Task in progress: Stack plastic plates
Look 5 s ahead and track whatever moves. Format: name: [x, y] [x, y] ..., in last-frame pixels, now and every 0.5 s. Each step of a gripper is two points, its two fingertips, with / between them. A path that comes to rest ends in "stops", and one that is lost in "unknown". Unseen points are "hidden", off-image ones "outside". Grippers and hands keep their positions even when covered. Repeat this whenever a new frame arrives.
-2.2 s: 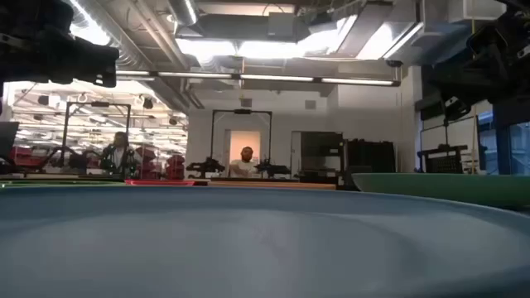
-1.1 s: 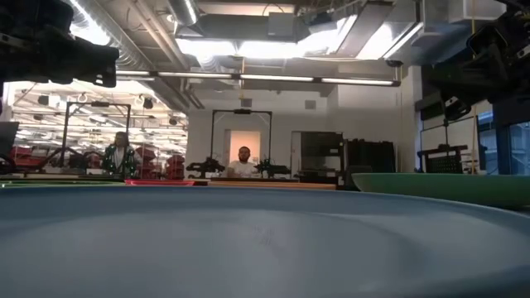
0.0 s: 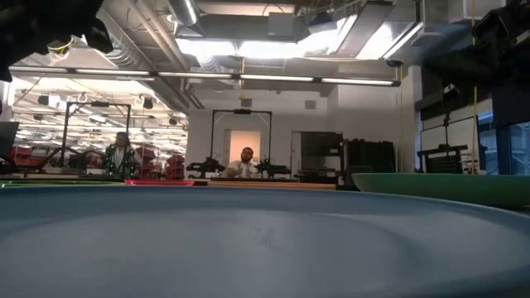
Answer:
opaque green plate: [447, 189] [447, 189] [447, 189] [447, 189] [446, 187] [442, 183] [438, 179] [425, 155] [372, 110] [277, 80] [182, 95]
orange plate: [272, 185] [272, 185] [272, 185] [272, 185] [272, 185] [272, 185] [272, 185] [253, 185] [225, 184] hidden hidden
left gripper: [104, 2]/[96, 8] [141, 30]/[135, 34] [193, 44]/[187, 52] [249, 55]/[242, 67] [298, 79]/[290, 92] [338, 120]/[326, 131] [377, 162]/[362, 170] [407, 161]/[388, 169] [387, 127]/[365, 140] [313, 140]/[297, 158] [224, 137]/[211, 161]
right gripper: [422, 64]/[429, 69] [419, 50]/[426, 55] [409, 58]/[416, 63] [398, 72]/[404, 77] [388, 79]/[395, 84] [382, 76]/[389, 81] [376, 73]/[383, 78] [376, 55]/[383, 60] [389, 25]/[397, 30] [409, 8]/[417, 14] [451, 0]/[464, 4]

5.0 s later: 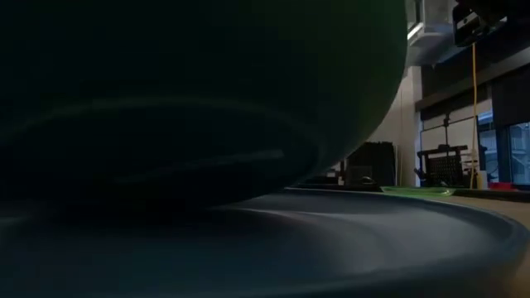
opaque green plate: [182, 95] [206, 142] [214, 145] [208, 162] [207, 168] stops
dark brown plate: [340, 187] hidden hidden hidden hidden hidden hidden hidden hidden hidden [249, 86]
left gripper: [224, 137]/[211, 161] [231, 139]/[216, 167] [233, 127]/[217, 156] [260, 48]/[245, 50] [249, 89]/[223, 88] [257, 124]/[233, 127] [274, 149]/[255, 157] [290, 174]/[277, 186] [283, 174]/[275, 181] [253, 143]/[244, 151] [229, 97]/[218, 106]
right gripper: [451, 0]/[464, 4] [440, 13]/[447, 19] [426, 32]/[442, 21] [421, 77]/[437, 63] [415, 98]/[431, 81] [412, 103]/[432, 93] [410, 105]/[433, 107] [407, 108]/[435, 120] [408, 108]/[435, 120] [409, 107]/[437, 120] [412, 105]/[437, 117]

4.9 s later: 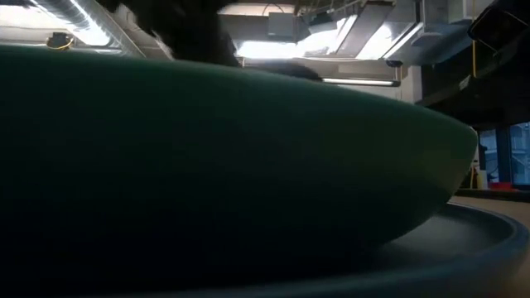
dark brown plate: [257, 95] [219, 48] [182, 56] [153, 66] hidden hidden hidden hidden hidden hidden hidden
left gripper: [236, 103]/[225, 112] [203, 70]/[190, 83] [170, 74]/[157, 87] [153, 74]/[137, 95] [184, 70]/[157, 79] [193, 124]/[170, 132] [190, 153]/[170, 161] [203, 170]/[186, 182] [207, 174]/[190, 185] [209, 180]/[199, 187] [192, 140]/[181, 149]
right gripper: [411, 106]/[439, 118] [416, 103]/[431, 112] [413, 104]/[426, 113] [404, 109]/[419, 117] stops

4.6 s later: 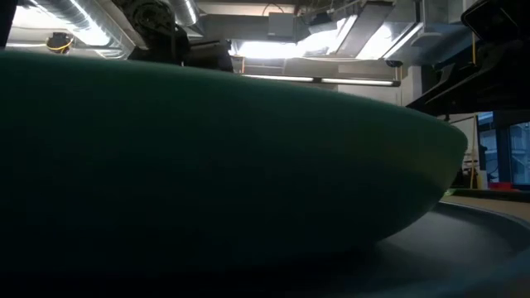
left gripper: [209, 180]/[199, 187] [187, 130]/[176, 139] [166, 80]/[154, 91] [155, 59]/[140, 70] [159, 82]/[138, 91] [132, 102]/[107, 111] [70, 126]/[47, 136] [44, 161]/[25, 173] [37, 178]/[24, 186] [37, 180]/[26, 186] [96, 87]/[85, 95]
right gripper: [404, 109]/[419, 117] [404, 109]/[419, 116] [404, 109]/[419, 116] [404, 109]/[419, 116] [404, 109]/[419, 116] [404, 109]/[419, 117] [404, 109]/[419, 117] [404, 109]/[419, 117] [402, 108]/[415, 116] [402, 108]/[409, 114] [413, 84]/[421, 89]

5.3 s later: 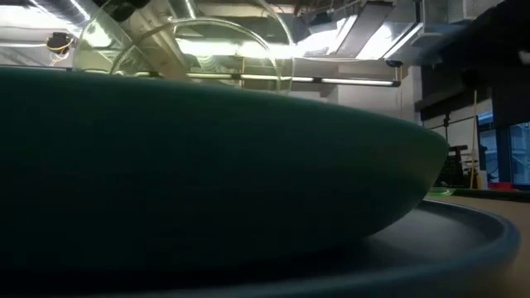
translucent pink plate: hidden hidden hidden hidden hidden hidden hidden [213, 40] [211, 41] [197, 56] hidden
left gripper: [128, 12]/[118, 20] [149, 22]/[132, 35] [182, 56]/[171, 60] [179, 118]/[162, 121] [171, 162]/[156, 169] [170, 176]/[159, 183] [170, 148]/[160, 154] [180, 62]/[171, 68] [161, 6]/[151, 11] [120, 2]/[109, 4] outside
right gripper: [432, 60]/[443, 63] [464, 27]/[474, 40] [453, 56]/[465, 65] [430, 94]/[439, 101] [420, 103]/[428, 110] [411, 105]/[418, 111] [391, 108]/[400, 116] [377, 100]/[384, 107] [423, 61]/[430, 70] [496, 16]/[504, 31] [503, 12]/[511, 31]

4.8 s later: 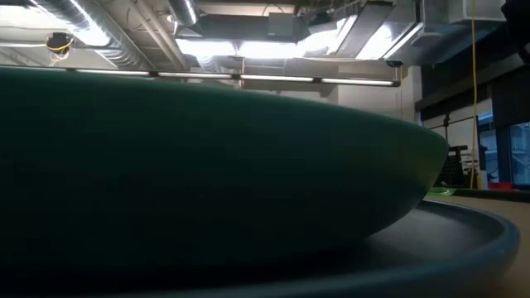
left gripper: outside outside outside outside outside outside [157, 46]/[141, 63] [171, 58]/[150, 75] [127, 57]/[113, 69] [89, 73]/[69, 81] [94, 76]/[75, 84]
right gripper: [502, 10]/[510, 29] [504, 16]/[512, 34] [503, 21]/[512, 37] [432, 45]/[441, 53] [429, 43]/[437, 51] [426, 41]/[433, 49] [417, 43]/[425, 40] [382, 64]/[391, 48] [365, 104]/[379, 115] [385, 157]/[406, 161] [393, 178]/[414, 182]

